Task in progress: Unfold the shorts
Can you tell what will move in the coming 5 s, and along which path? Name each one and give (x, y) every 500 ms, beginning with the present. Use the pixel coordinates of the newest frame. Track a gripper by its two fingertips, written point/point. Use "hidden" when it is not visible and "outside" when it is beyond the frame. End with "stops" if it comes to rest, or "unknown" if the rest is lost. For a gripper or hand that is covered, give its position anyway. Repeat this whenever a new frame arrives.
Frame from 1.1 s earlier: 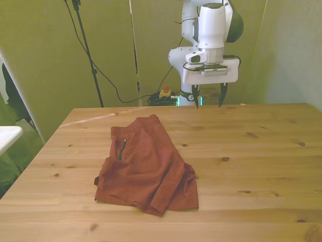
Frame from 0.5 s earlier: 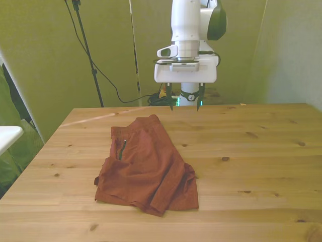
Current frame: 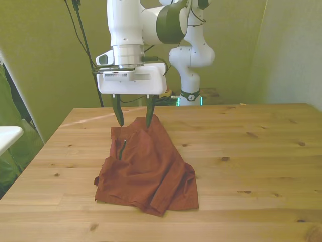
rust-orange shorts: (146, 169) (146, 169) (146, 169) (146, 169) (147, 169) (149, 169) (158, 169) (167, 169) (176, 171) (186, 176) (187, 176)
gripper: (122, 123)/(146, 125) (103, 142)/(122, 145) (92, 163)/(110, 169) (101, 170)/(120, 176) (107, 174)/(118, 177) (111, 176)/(115, 177) (131, 167)/(131, 167) (207, 155)/(207, 155) (263, 169)/(263, 169) (269, 187)/(269, 187) (255, 166)/(266, 167)

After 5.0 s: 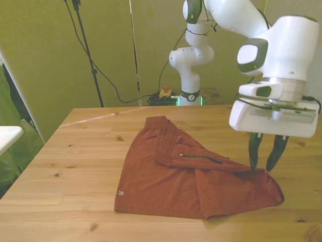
rust-orange shorts: (187, 176) (187, 176) (187, 176) (187, 176) (187, 176) (186, 176) (186, 176) (185, 175) (190, 171) (198, 165) (199, 164)
gripper: (255, 166)/(266, 167) (173, 125)/(196, 127) (144, 142)/(168, 139) (143, 160)/(167, 155) (149, 164)/(173, 158) (156, 164)/(170, 160) (159, 162)/(165, 161) (168, 149)/(169, 149) (217, 119)/(217, 119) (224, 116)/(224, 116) (224, 116)/(226, 115)

